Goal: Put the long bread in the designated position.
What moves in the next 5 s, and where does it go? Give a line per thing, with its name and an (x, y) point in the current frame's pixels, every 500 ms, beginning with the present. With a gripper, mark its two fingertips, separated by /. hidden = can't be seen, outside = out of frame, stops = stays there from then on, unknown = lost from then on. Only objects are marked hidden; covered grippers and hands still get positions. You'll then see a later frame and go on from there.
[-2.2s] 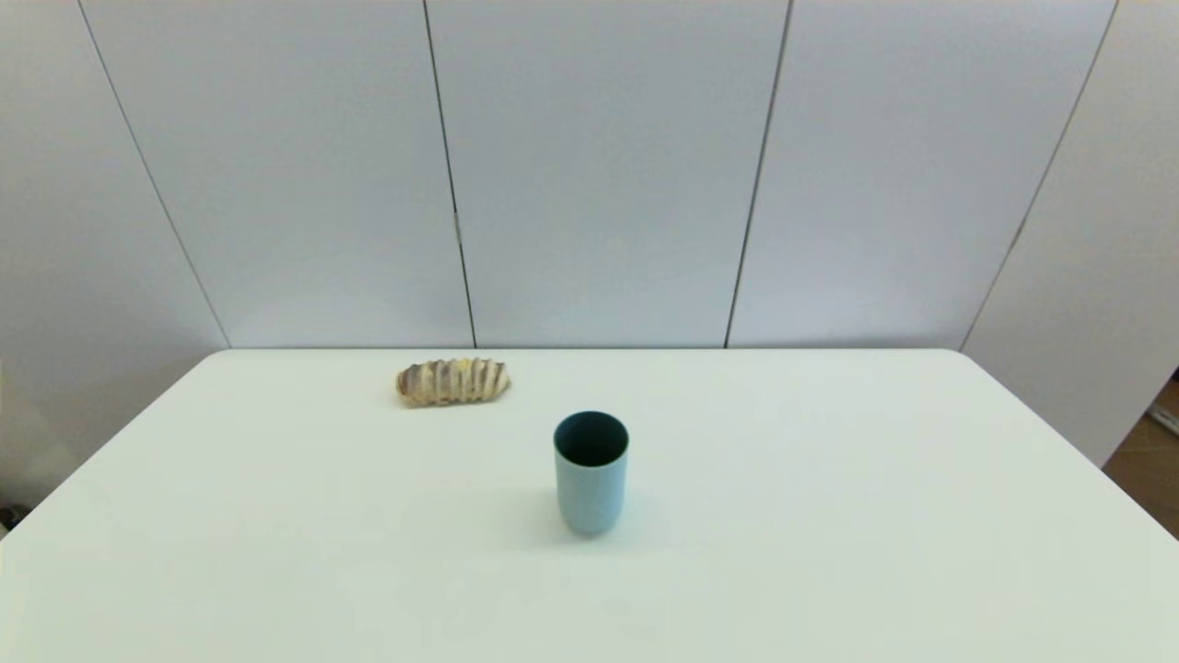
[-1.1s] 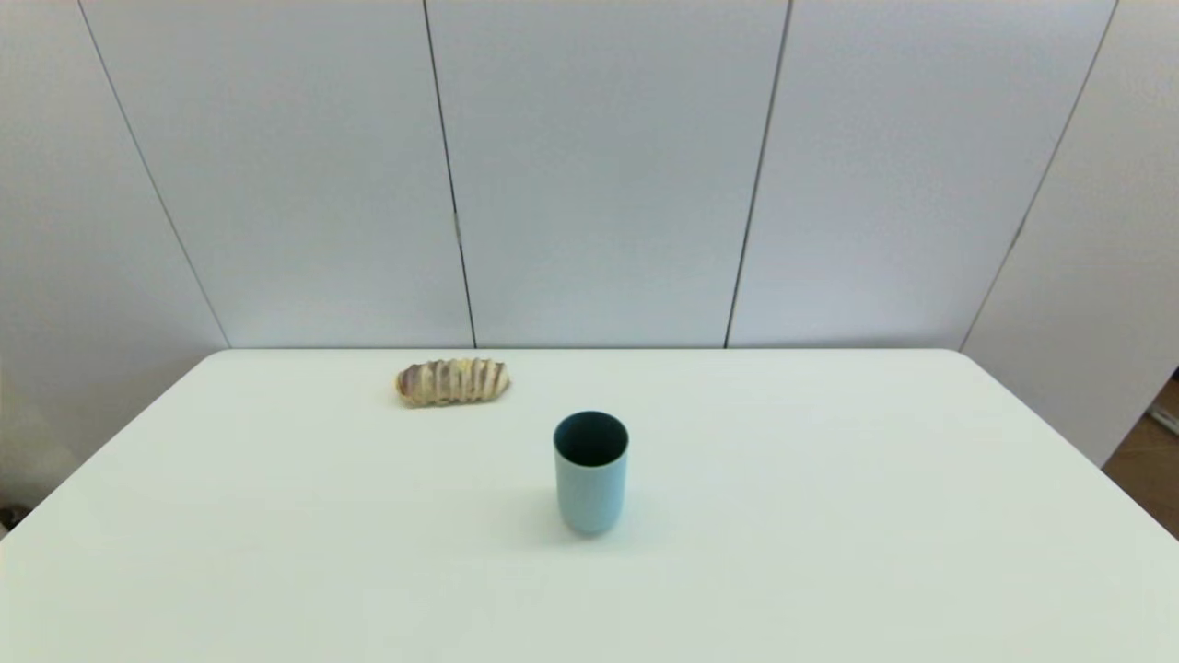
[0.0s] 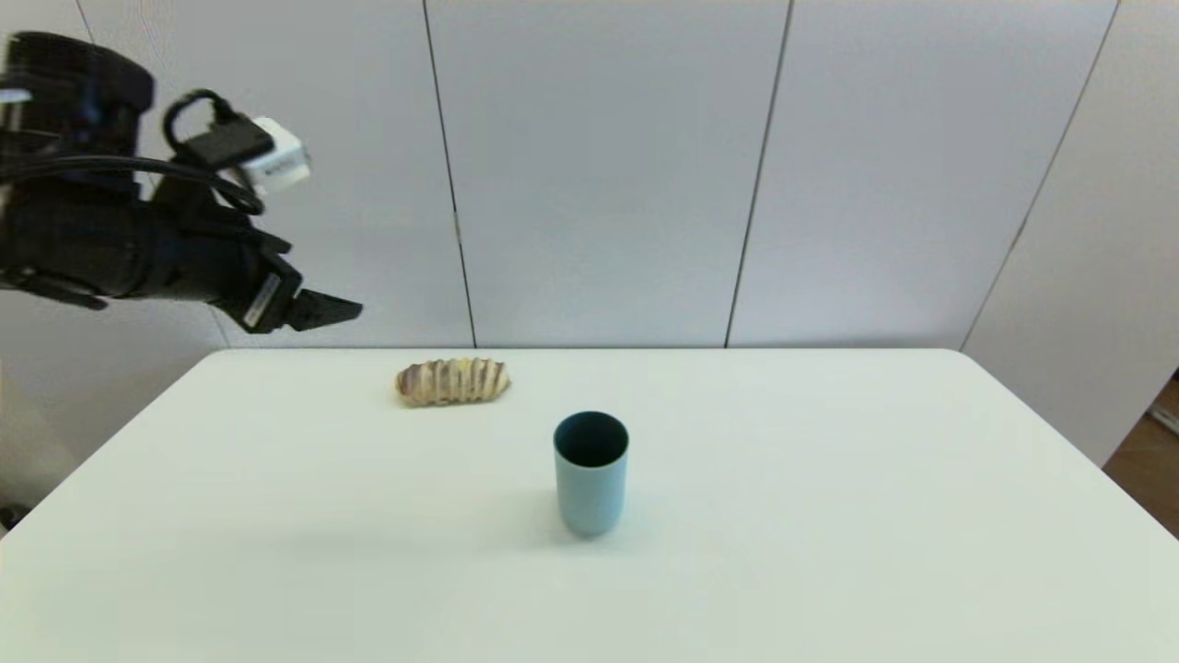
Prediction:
long striped bread: (453, 381) (453, 381) (453, 381) (453, 381) (453, 381) (453, 381) (451, 383) (488, 367) (524, 352) (559, 337) (577, 340)
robot's left gripper: (279, 240)/(351, 299) (401, 308)/(419, 376) (425, 318)/(426, 386) (435, 333)/(430, 399) (449, 338)/(444, 402) (450, 352)/(446, 402) (442, 375)/(441, 377) (439, 369)/(439, 370) (468, 342)/(468, 344) (548, 326)/(548, 328) (566, 331)/(566, 333)

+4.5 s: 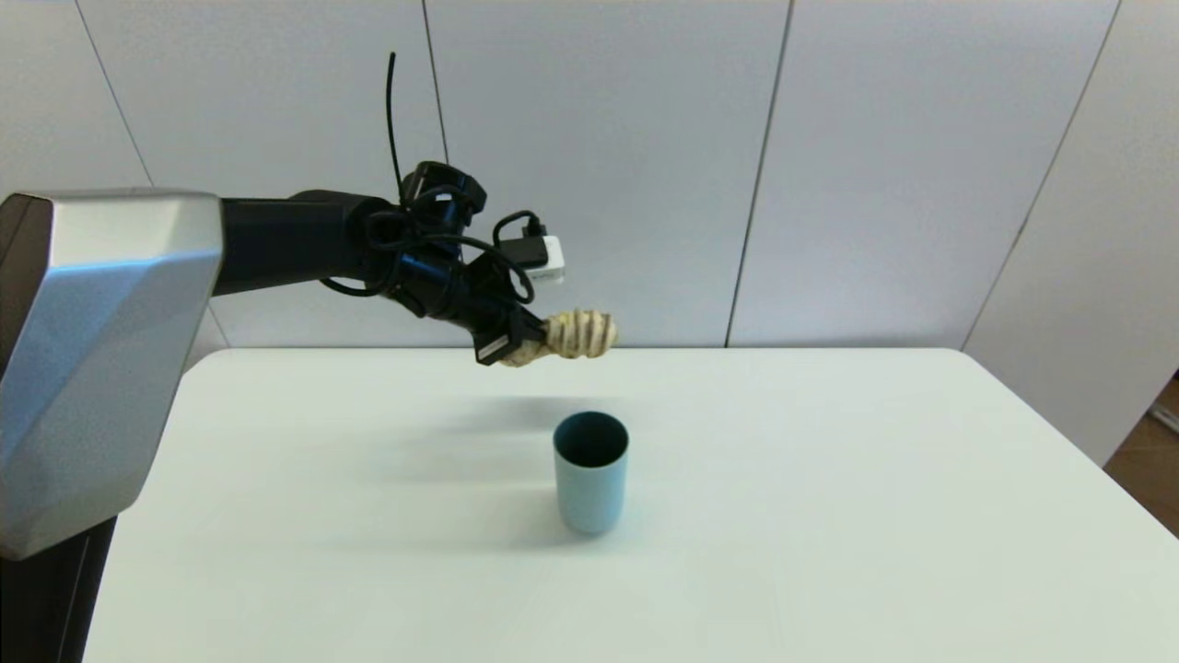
long striped bread: (558, 337) (577, 341) (583, 338) (617, 336) (644, 346) (671, 357) (687, 365) (686, 367) (692, 372) (704, 384) (717, 399)
robot's left gripper: (543, 328)/(544, 330) (566, 330)/(566, 333) (568, 326)/(568, 329) (602, 323)/(602, 325) (648, 337)/(648, 340) (665, 344)/(665, 346) (669, 350)/(669, 353) (669, 351)/(669, 353) (675, 354)/(675, 357) (684, 364)/(684, 367) (699, 382)/(699, 384)

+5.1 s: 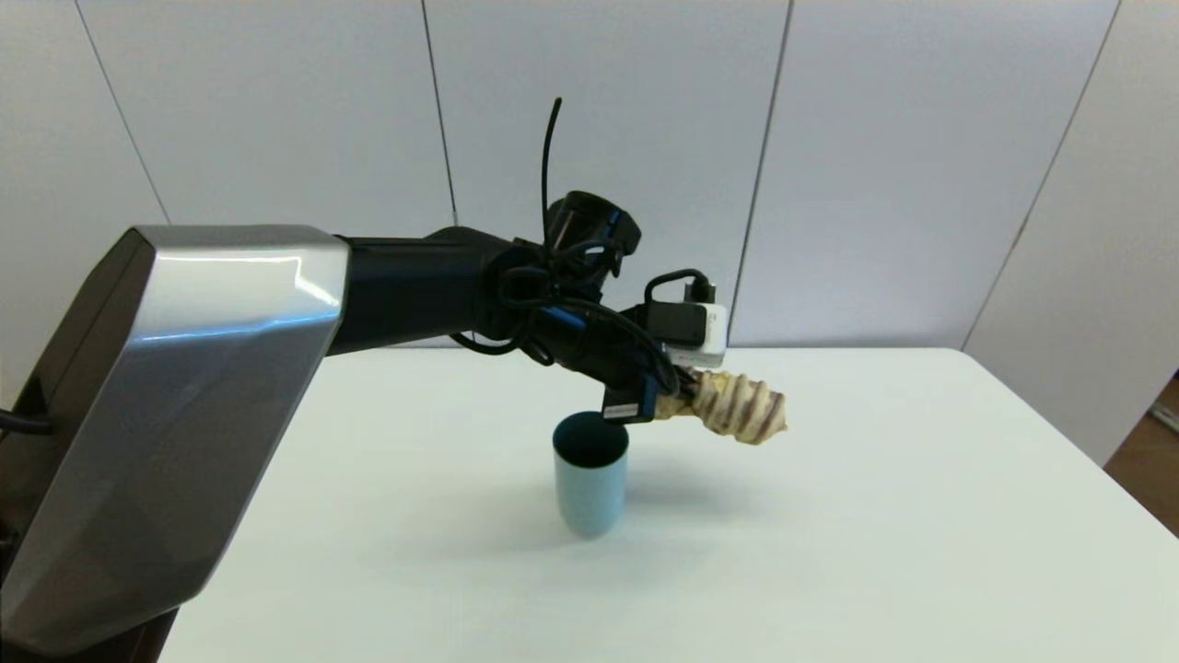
long striped bread: (718, 402) (736, 414) (755, 429) (751, 439) (748, 451) (745, 457) (742, 462) (722, 510) stops
robot's left gripper: (701, 384)/(701, 386) (713, 391)/(713, 394) (730, 406)/(730, 408) (731, 418)/(731, 420) (729, 431)/(729, 433) (727, 436)/(727, 439) (727, 434)/(726, 445) (728, 410)/(725, 471) (730, 386)/(727, 468) (685, 218)/(704, 320) (303, 136)/(357, 234)

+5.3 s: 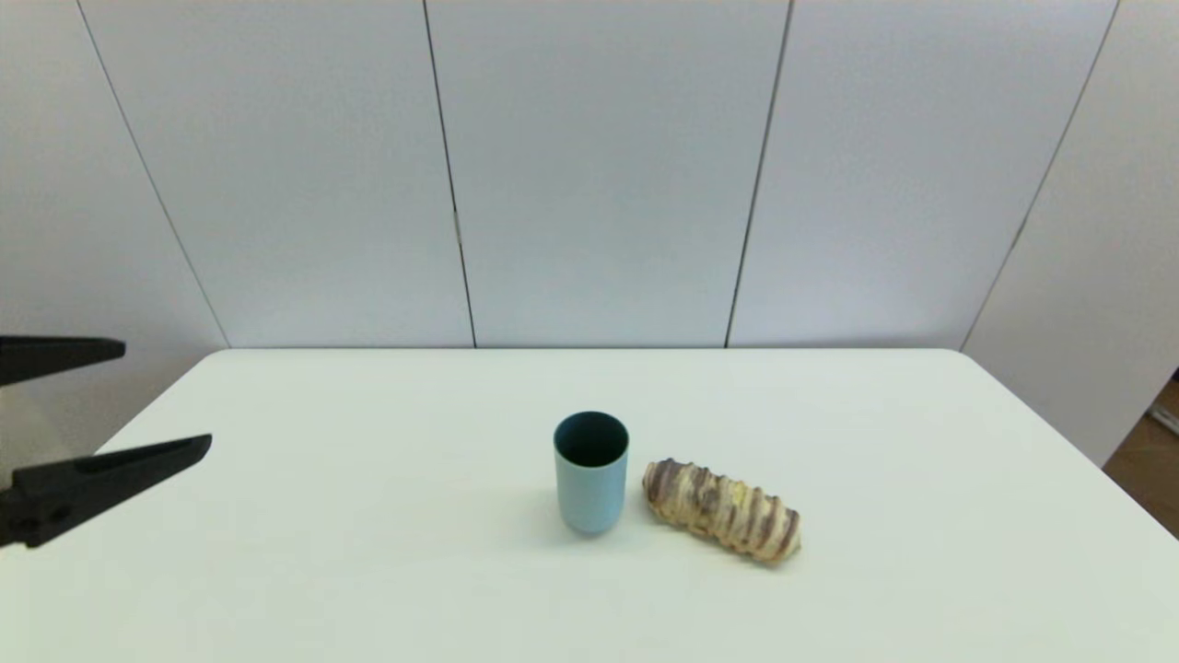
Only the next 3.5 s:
robot's left gripper: (135, 323)/(215, 412) (61, 516)/(163, 618) (9, 625)/outside outside outside outside outside outside

